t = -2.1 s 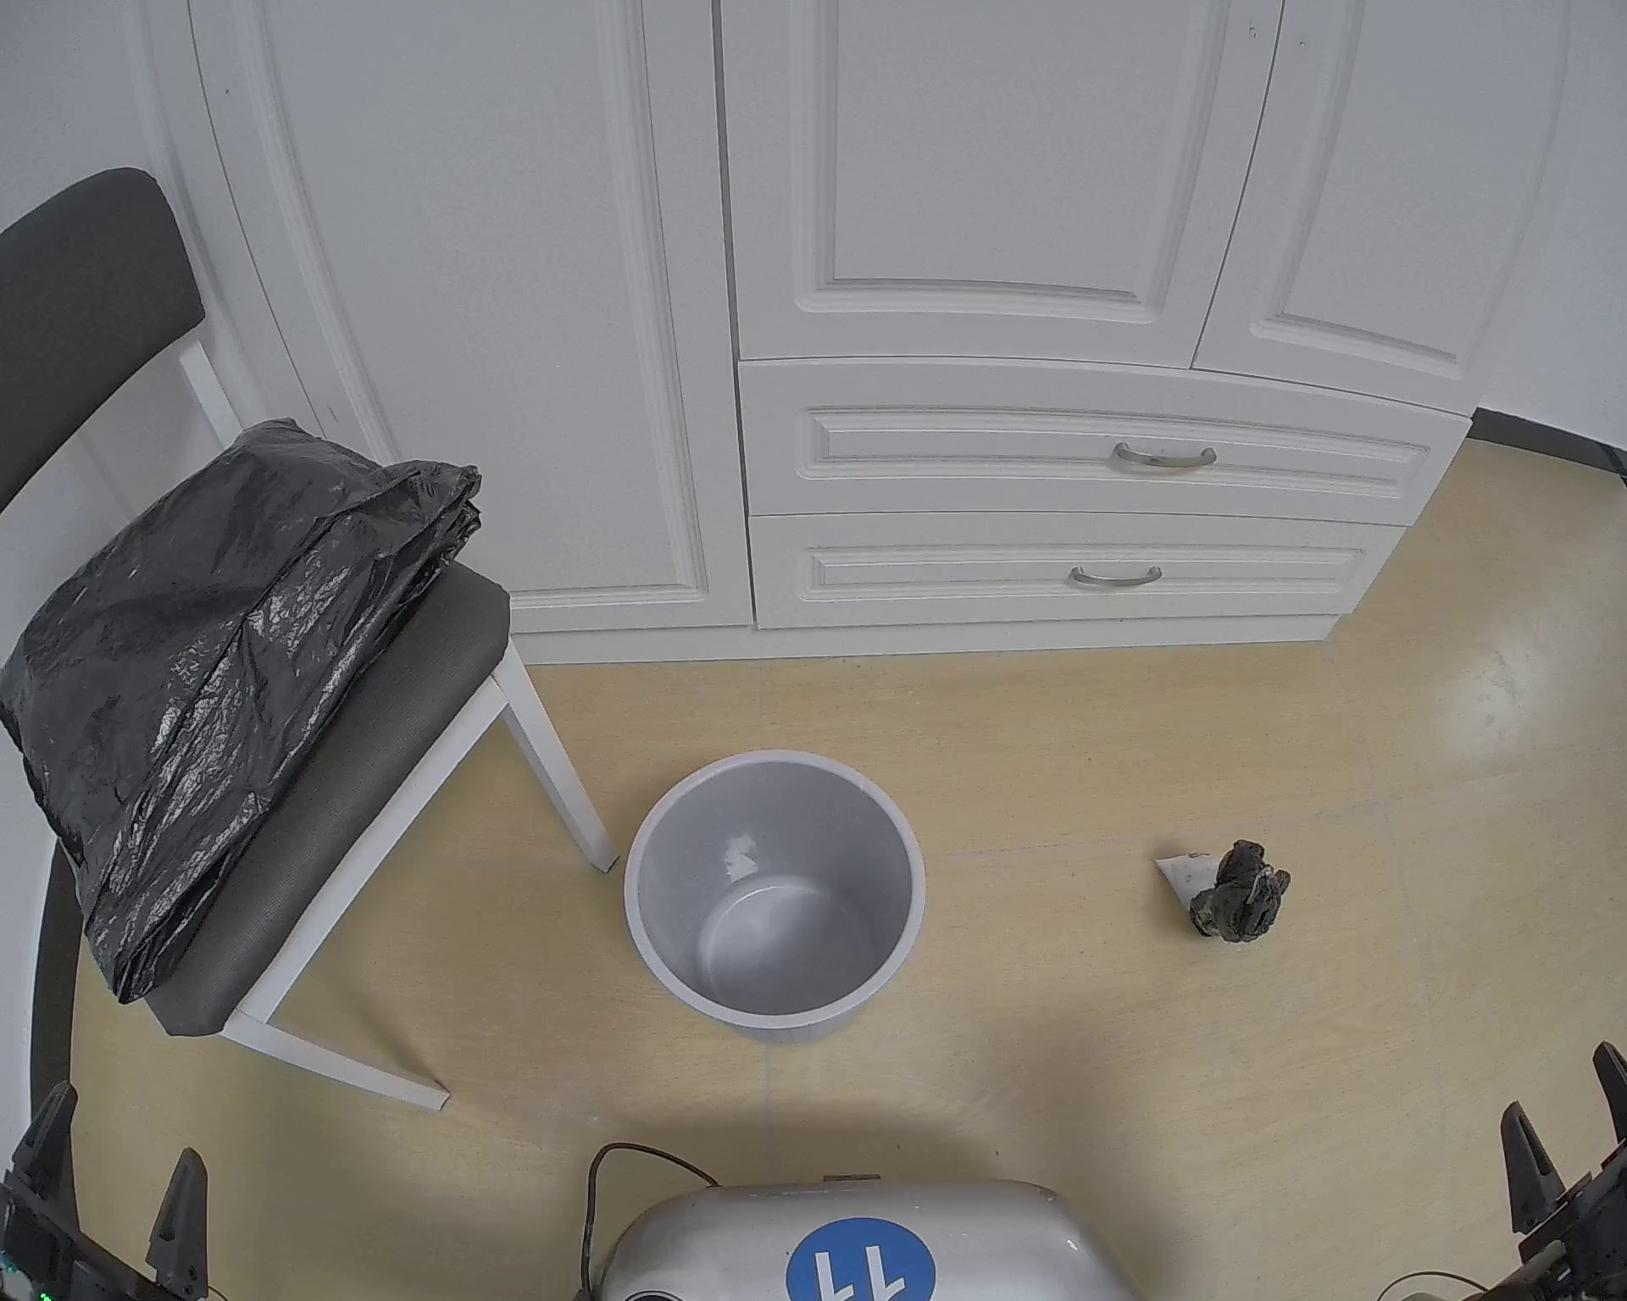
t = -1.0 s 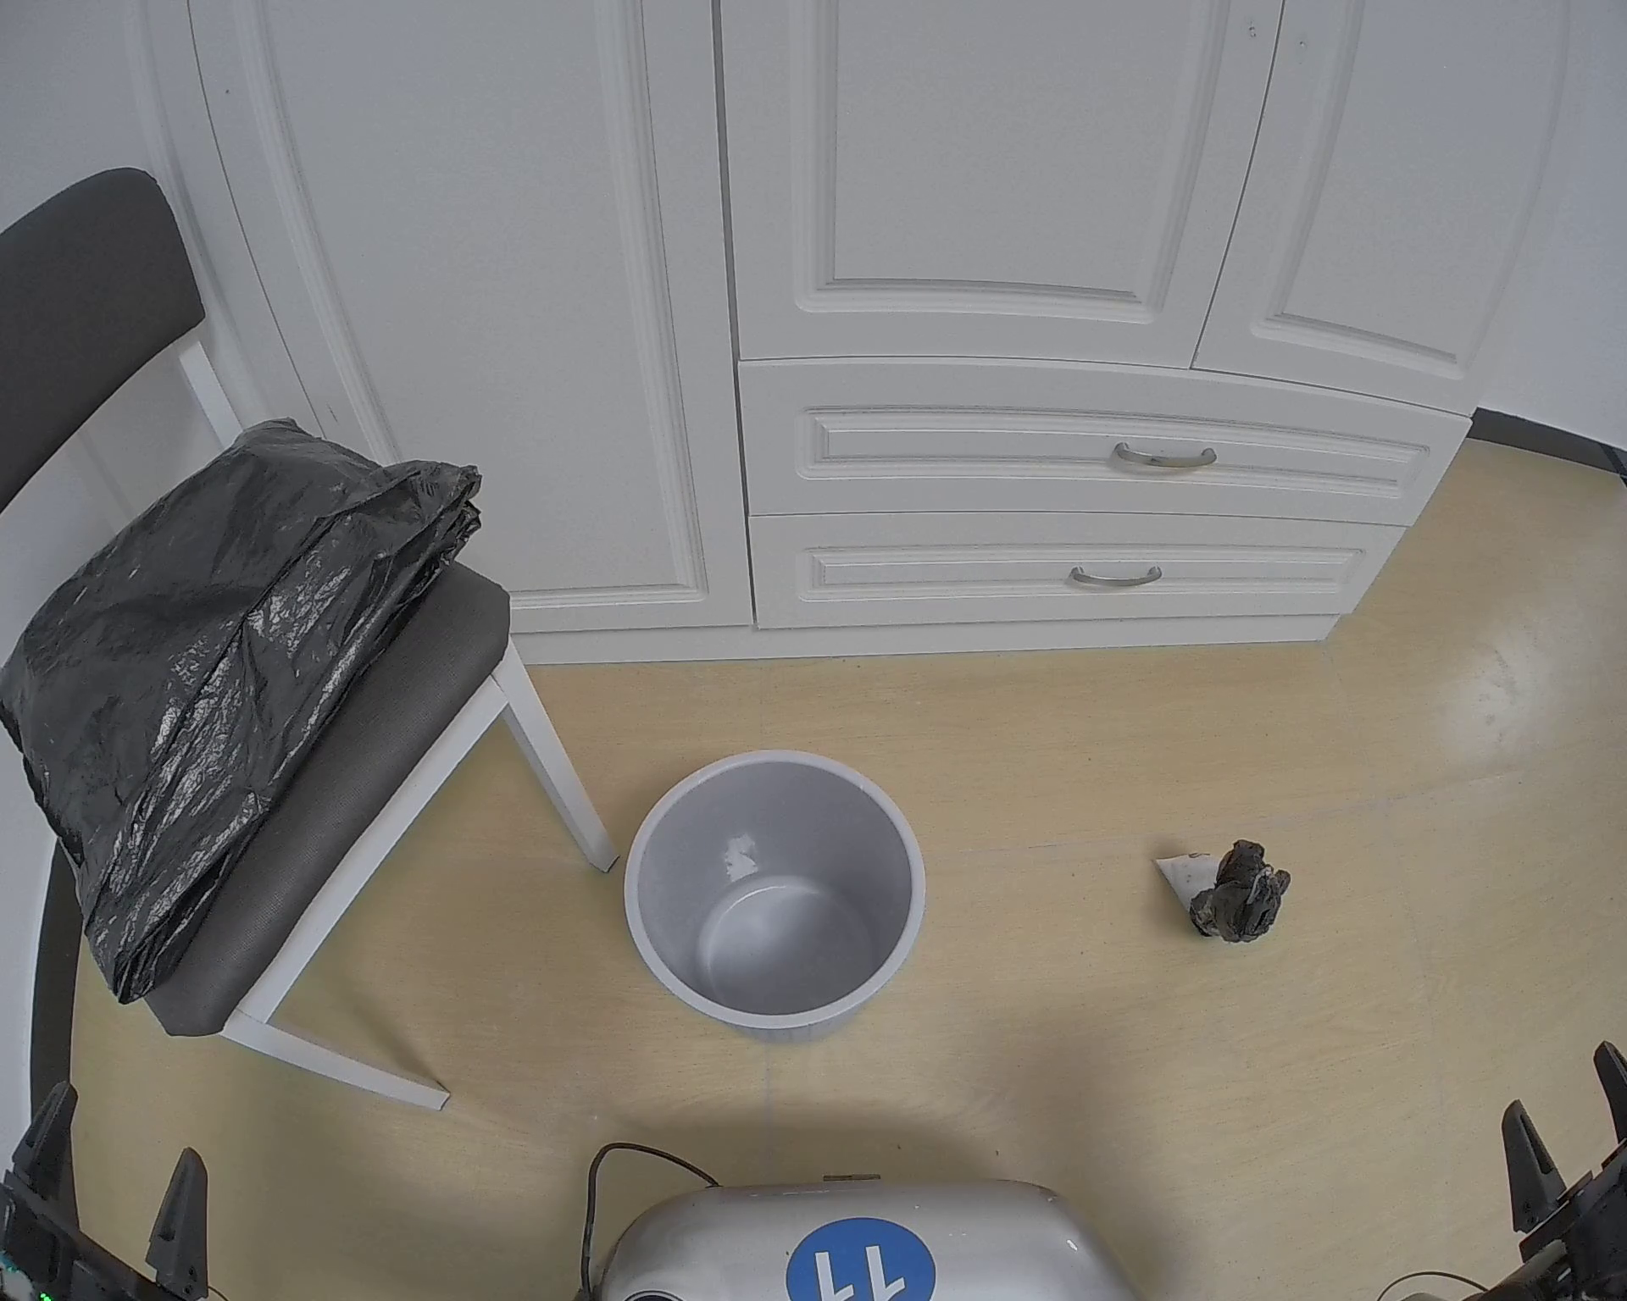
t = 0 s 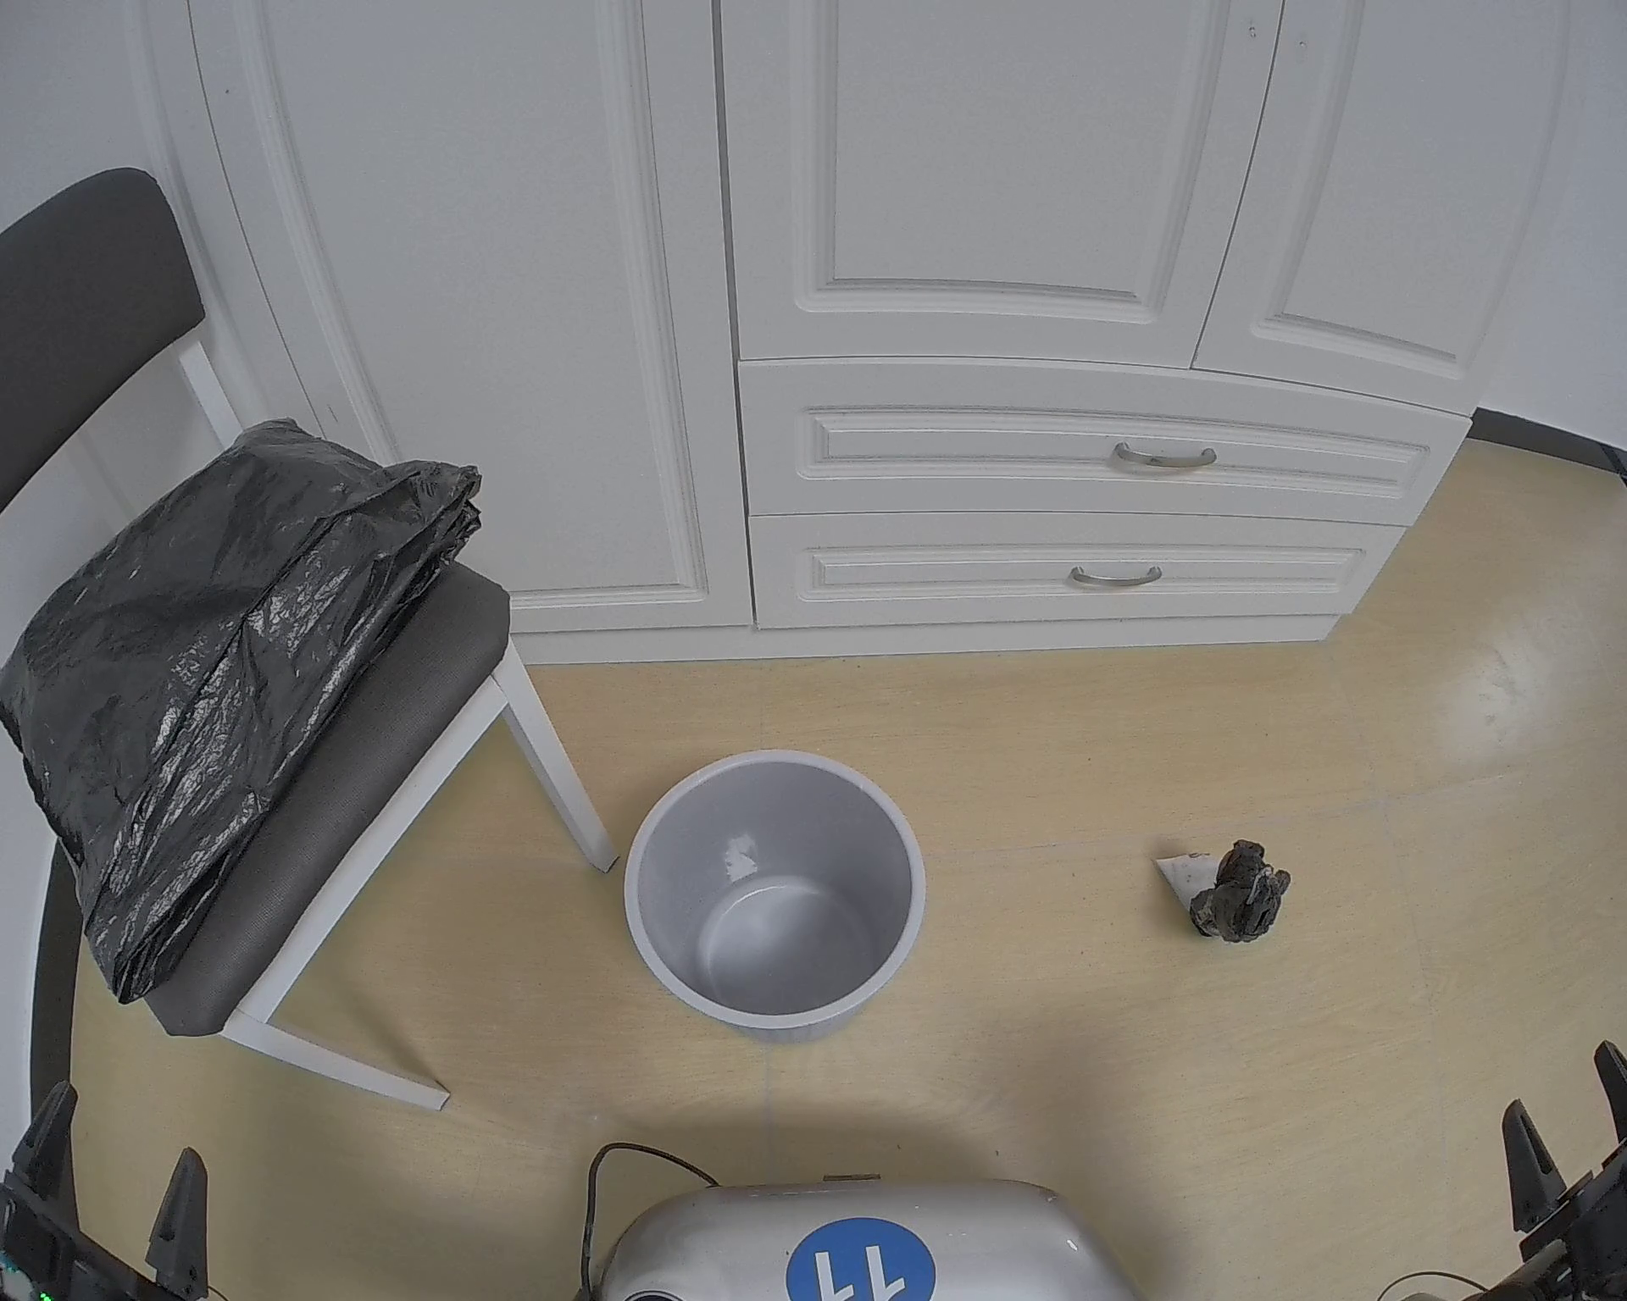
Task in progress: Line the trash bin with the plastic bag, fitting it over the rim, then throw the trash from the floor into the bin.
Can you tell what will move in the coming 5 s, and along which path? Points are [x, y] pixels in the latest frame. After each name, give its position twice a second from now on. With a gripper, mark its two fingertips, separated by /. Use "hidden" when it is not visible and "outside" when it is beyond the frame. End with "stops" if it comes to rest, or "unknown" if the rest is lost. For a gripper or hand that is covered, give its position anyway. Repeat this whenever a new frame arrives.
black plastic bag: [229, 668] [229, 668] [229, 668] [229, 668] [229, 668] [229, 668] [229, 668] [226, 665] [220, 645] stops
robot's left gripper: [74, 1094]/[194, 1157] [74, 1094]/[193, 1157] [72, 1093]/[190, 1154] [36, 1064]/[140, 1116] outside/[6, 860] outside/[105, 889] [22, 914]/[124, 972] [55, 926]/[156, 986] [18, 883]/[111, 925] outside/[49, 840] [17, 863]/[102, 877]
robot's right gripper: [1513, 1108]/[1599, 1052] [1513, 1108]/[1598, 1052] [1513, 1108]/[1599, 1052] [1565, 1063]/outside [1599, 987]/outside [1561, 870]/outside [1508, 846]/[1592, 818] [1486, 865]/[1573, 835] [1479, 875]/[1567, 843] [1474, 882]/[1562, 846] [1470, 892]/[1559, 851]

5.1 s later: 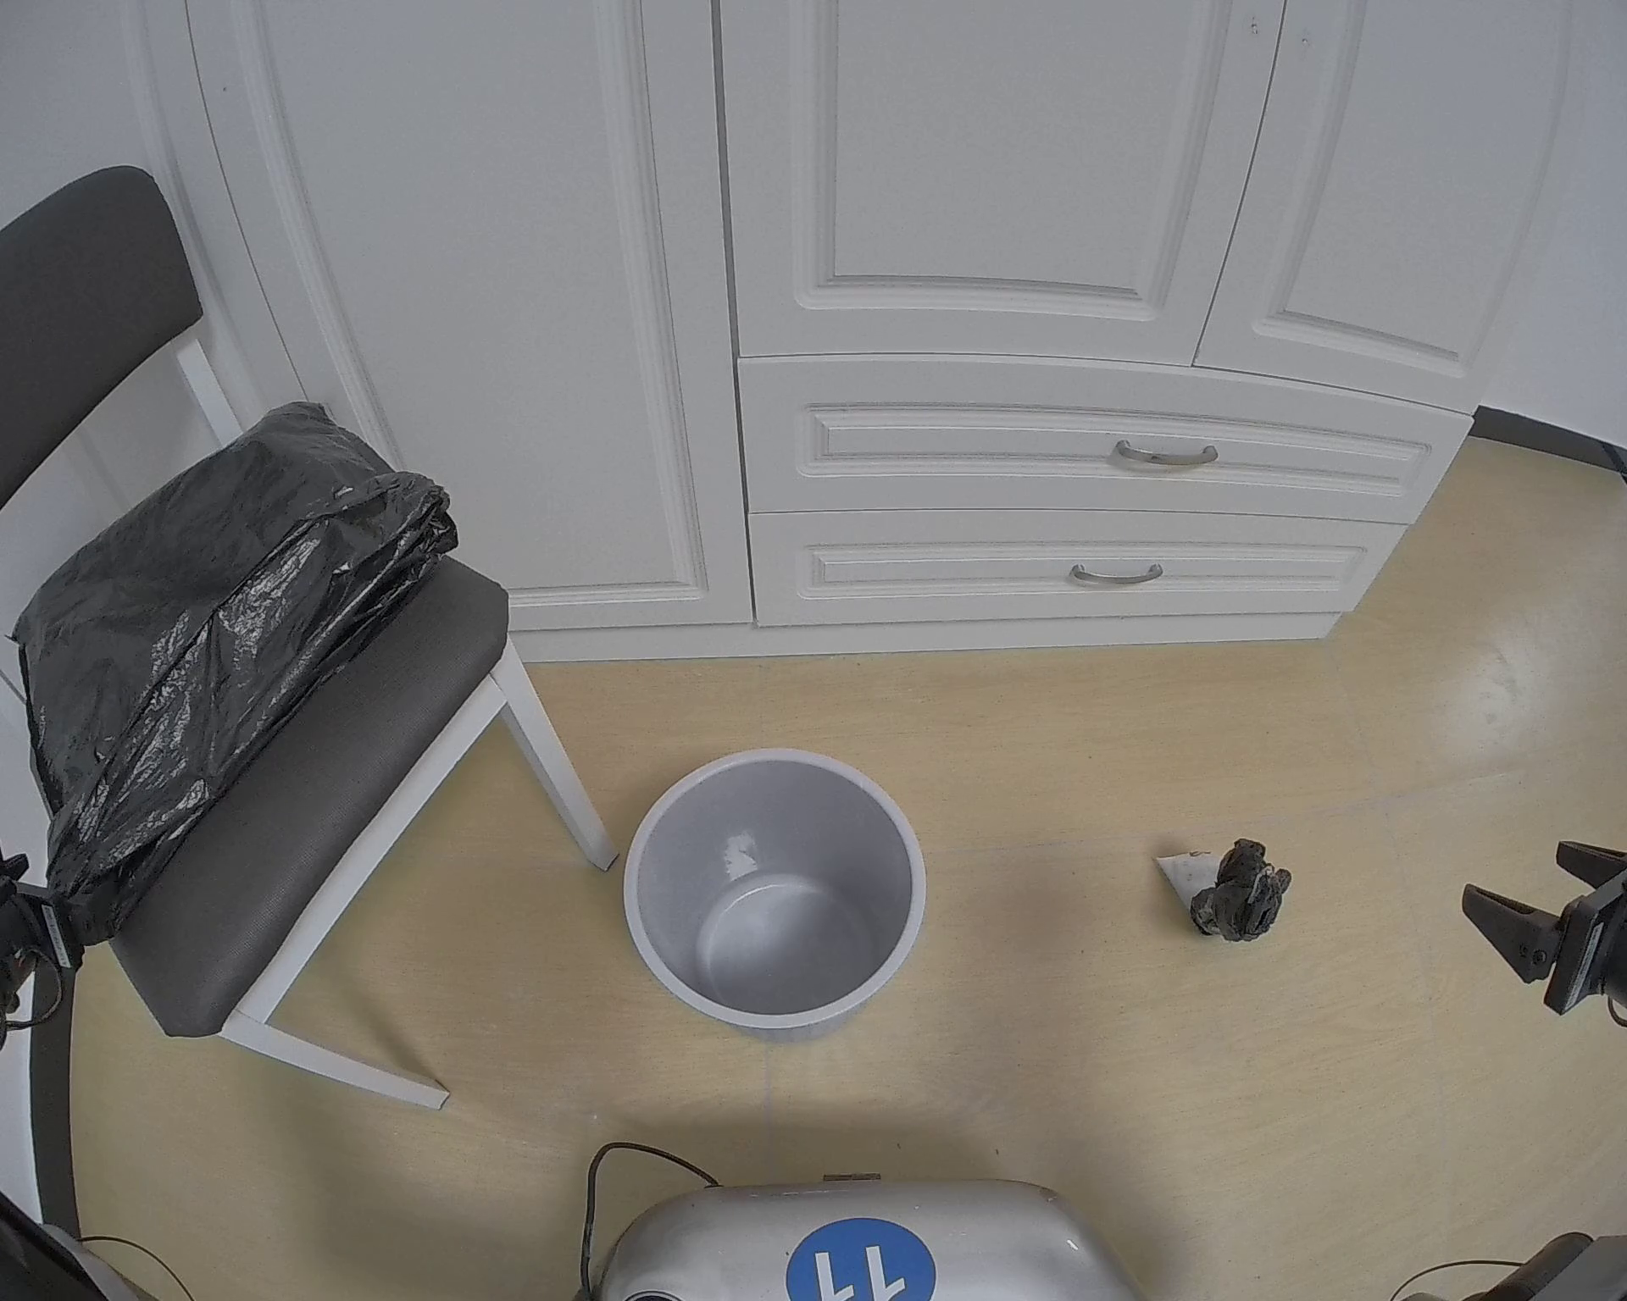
black plastic bag: [216, 635] [219, 630] [219, 634] [206, 643] [218, 639] [280, 622] [415, 565] [504, 529] [534, 546] [538, 590] [543, 605]
robot's left gripper: [25, 865]/[110, 880] [5, 793]/[91, 809] outside/[82, 836] [10, 831]/[15, 832] [23, 812]/[28, 813] [151, 719]/[155, 721] [217, 477]/[223, 476] [274, 342]/[280, 338] [272, 323]/[277, 320] [275, 364]/[281, 365] [247, 337]/[251, 338]
robot's right gripper: [1470, 893]/[1559, 852] [1472, 879]/[1561, 837] [1470, 885]/[1559, 840] [1472, 888]/[1562, 842] [1472, 896]/[1565, 839] [1452, 886]/[1538, 829] [1397, 828]/[1467, 762] [1166, 698]/[1267, 694] [1086, 728]/[1208, 724] [1109, 723]/[1235, 711] [1116, 785]/[1243, 753]

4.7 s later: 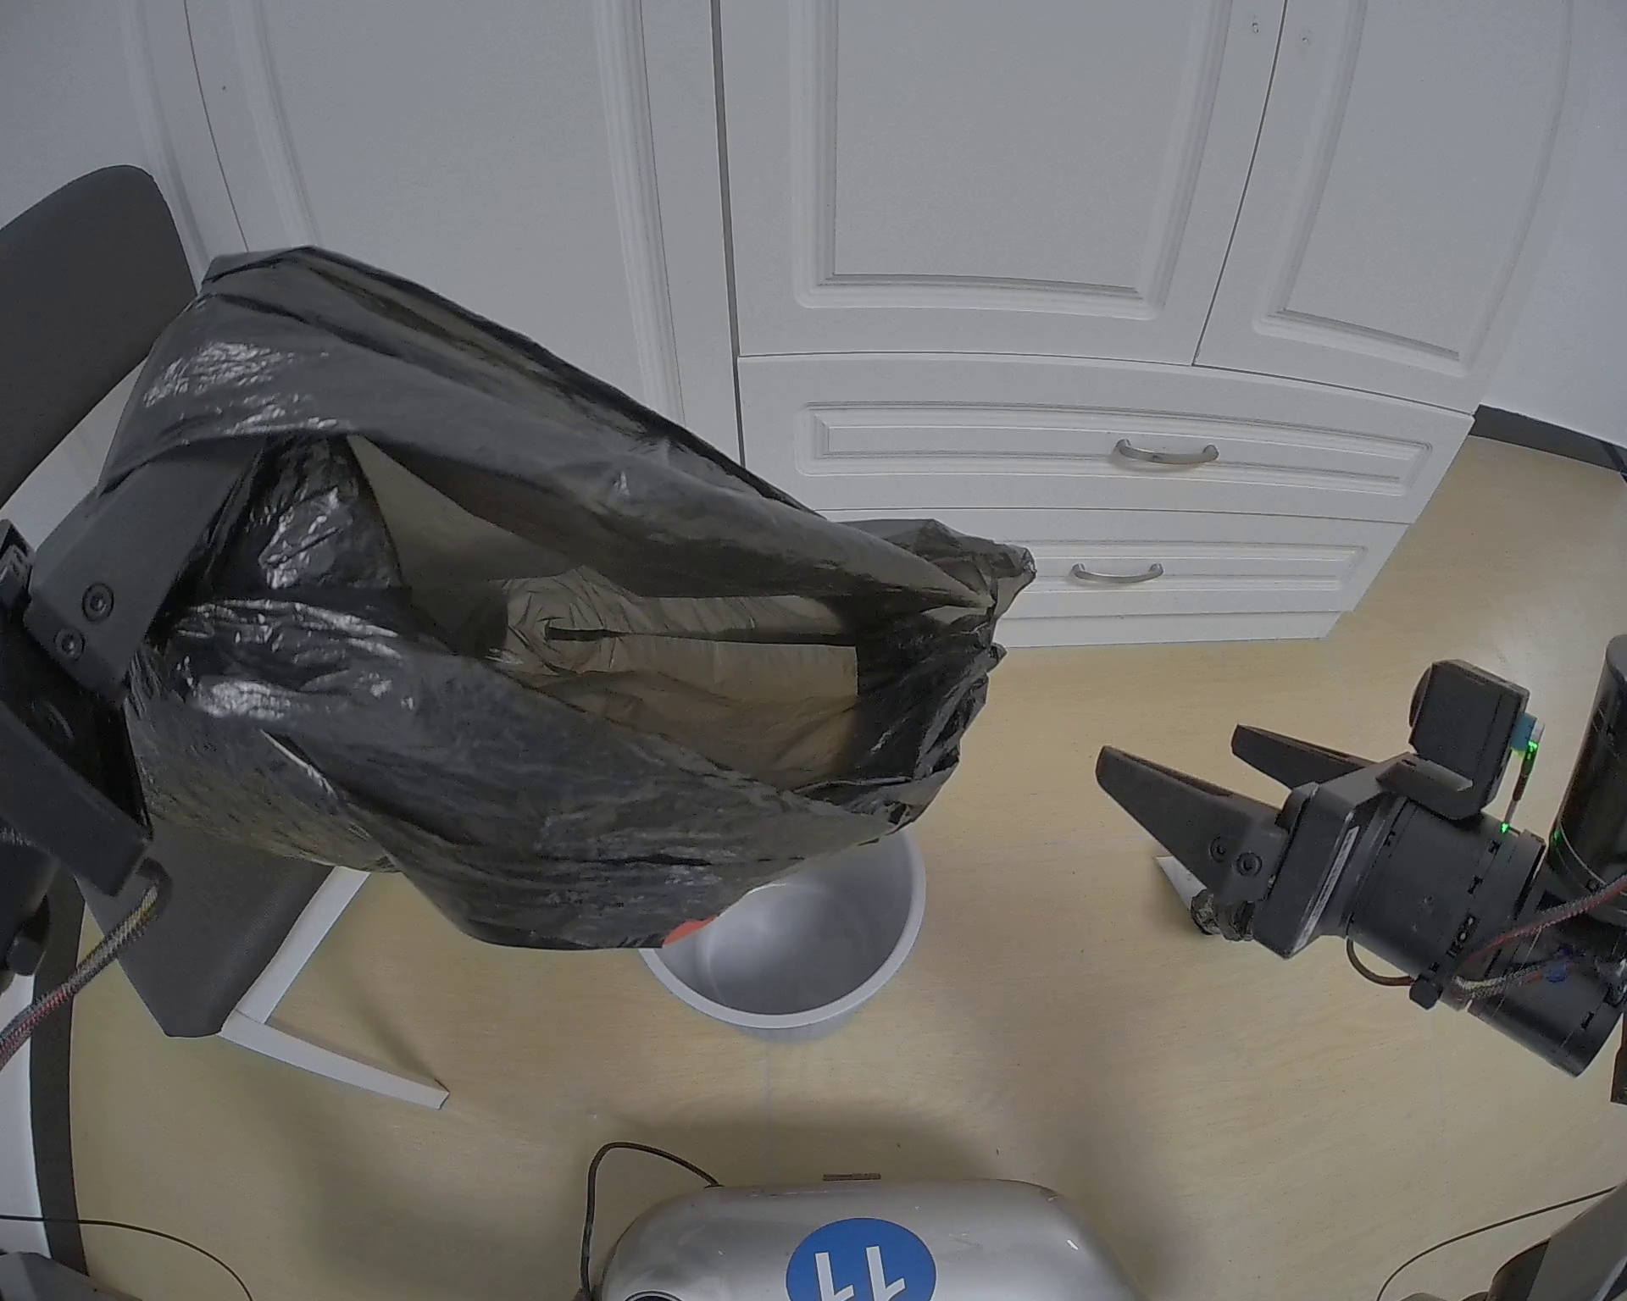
black plastic bag: [541, 607] [542, 611] [538, 639] [558, 674] [565, 742] [526, 723] [526, 769] [526, 779] [526, 789] [541, 808] [712, 773]
robot's left gripper: [278, 371]/[283, 371] [236, 346]/[241, 347] [274, 406]/[278, 409] [248, 397]/[249, 402] [260, 478]/[261, 489] [131, 355]/[124, 362] [125, 516]/[115, 536] [63, 490]/[51, 510] [63, 492]/[51, 512] [118, 542]/[108, 564] [366, 617]/[364, 634]
robot's right gripper: [1110, 762]/[1238, 739] [1125, 764]/[1252, 733] [1139, 753]/[1267, 727] [1071, 834]/[1211, 788] [1052, 814]/[1193, 778] [1009, 830]/[1149, 805] [988, 826]/[1129, 803] [987, 802]/[1122, 784] [981, 827]/[1118, 802] [1065, 800]/[1073, 799] [1149, 718]/[1156, 716]

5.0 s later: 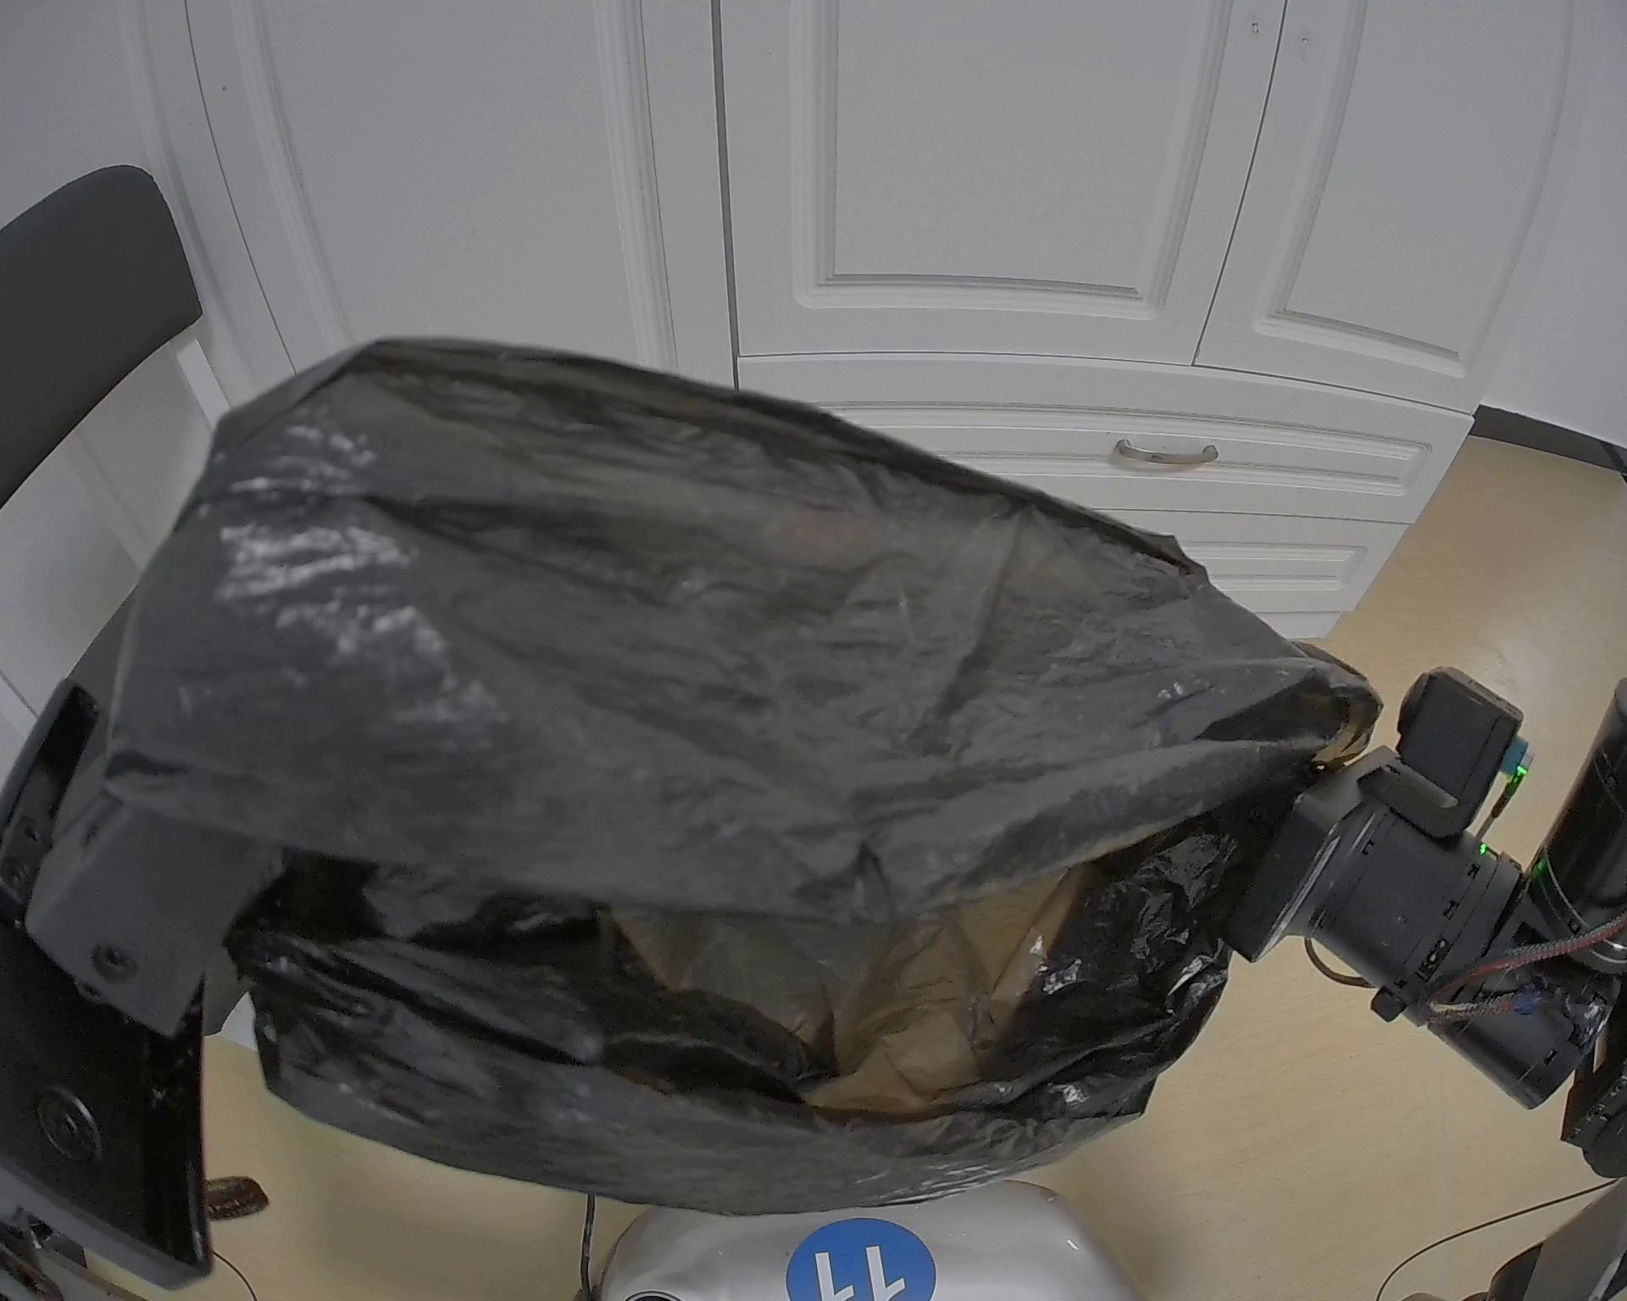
black plastic bag: [712, 773] [953, 747] [953, 736] [940, 804] [936, 832] [919, 799] [908, 786] [899, 780] [895, 851] [893, 900] [890, 902]
robot's left gripper: [366, 617]/[364, 634] [642, 704]/[652, 710] [585, 677]/[594, 678] [588, 701]/[597, 702] [556, 712]/[565, 712] [525, 678]/[533, 677] [547, 576]/[555, 574] [564, 611]/[572, 610] [549, 803]/[557, 806] [559, 846]/[566, 849] [585, 833]/[593, 836]
robot's right gripper: [1149, 718]/[1156, 716] [1250, 628]/[1257, 629] [1315, 544]/[1322, 547] [1261, 813]/[1269, 810] [1277, 853]/[1285, 849] [1288, 787]/[1295, 785] [1245, 745]/[1253, 744] [1236, 728]/[1244, 728] [1198, 896]/[1205, 892] [1182, 958]/[1189, 954] [1180, 945]/[1187, 941]

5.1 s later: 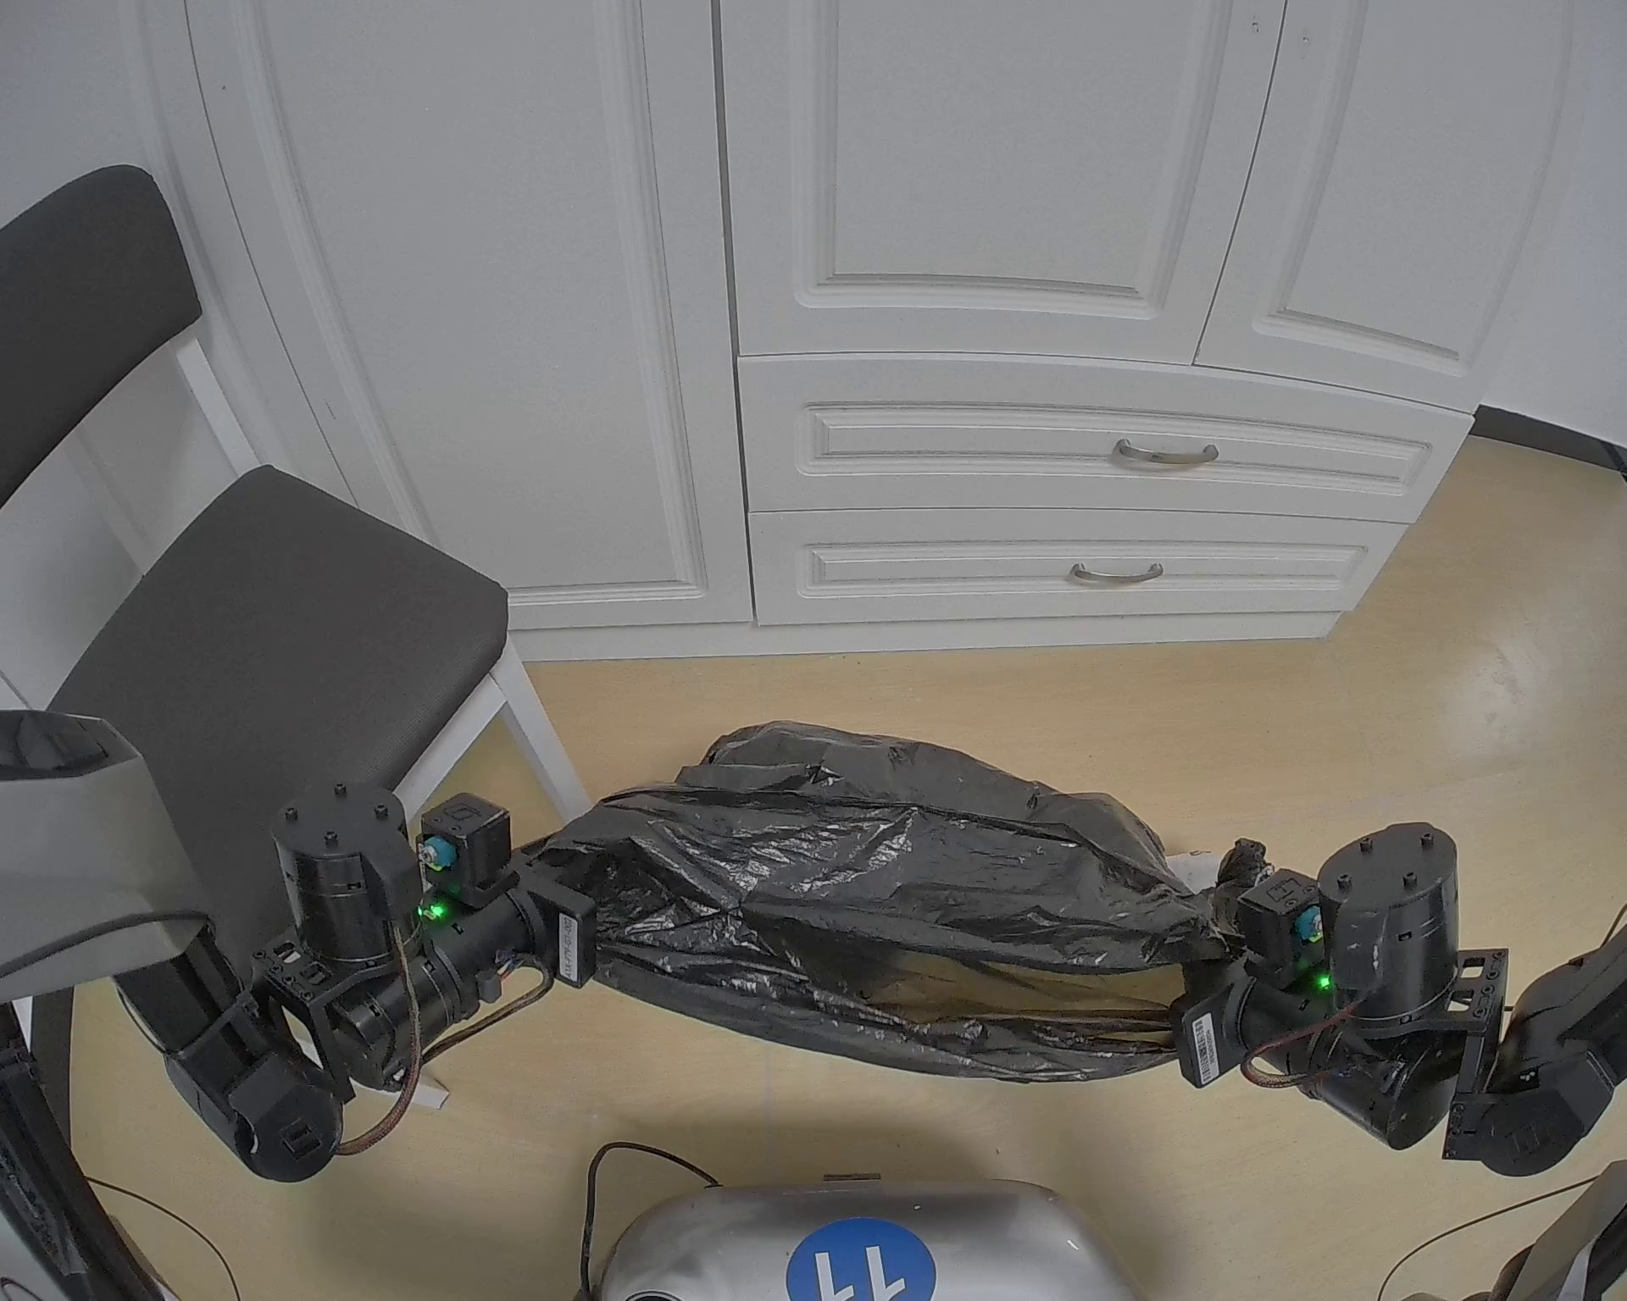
black plastic bag: [890, 902] [885, 821] [880, 740] [869, 768] [855, 823] [842, 878] [844, 892] [851, 895] [852, 889] [824, 872] [821, 882]
robot's left gripper: [583, 837]/[590, 841] [557, 710]/[564, 711] [545, 628]/[552, 629] [574, 802]/[581, 805] [552, 885]/[558, 887] [540, 884]/[546, 886] [615, 899]/[621, 903] [681, 882]/[687, 887] [745, 888]/[751, 893] [739, 878]/[745, 883] [716, 898]/[752, 923]
robot's right gripper: [1184, 944]/[1191, 939] [1203, 772]/[1210, 770] [1214, 693]/[1222, 692] [1116, 859]/[1123, 856] [1118, 938]/[1124, 935] [1134, 945]/[1141, 941] [1096, 901]/[1102, 896] [1058, 876]/[1064, 872] [974, 791]/[982, 788] [910, 797]/[917, 796] [916, 778]/[923, 778]

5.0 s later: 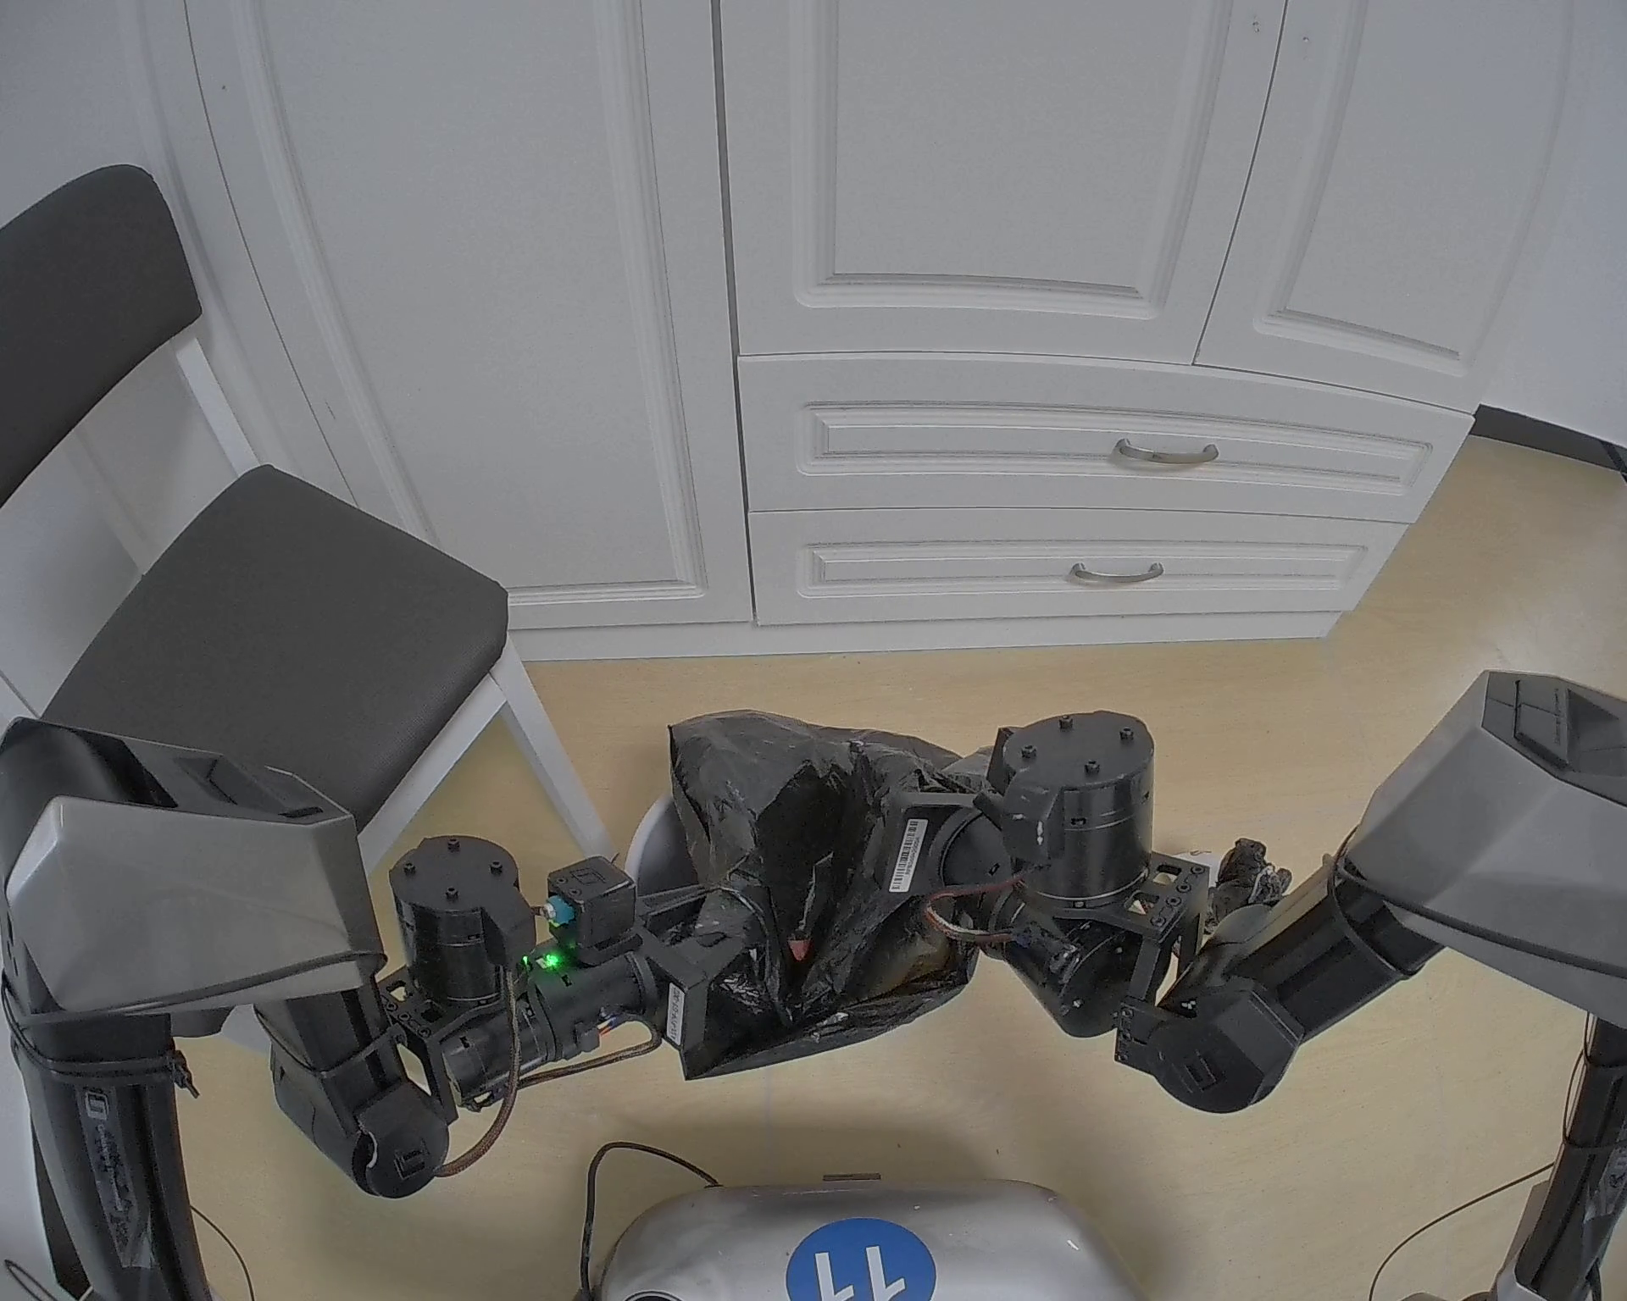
black plastic bag: [821, 882] [822, 880] [823, 878] [829, 869] [843, 851] [849, 841] [851, 830] stops
robot's left gripper: [716, 898]/[752, 923] [710, 897]/[820, 973] [736, 927]/[846, 1009] [772, 940]/[882, 1026] [768, 913]/[893, 981] [797, 911]/[923, 974] [815, 916]/[942, 975] [814, 909]/[945, 958] [846, 903]/[854, 906] [840, 899]/[848, 901] [829, 919]/[927, 950]
robot's right gripper: [916, 778]/[923, 778] [919, 774]/[927, 774] [910, 782]/[917, 782] [864, 787]/[872, 788] [837, 778]/[845, 780] [825, 786]/[833, 787] [814, 796]/[822, 798] [815, 793]/[823, 795] [846, 772]/[854, 774] [870, 753]/[878, 755] [861, 755]/[868, 757]

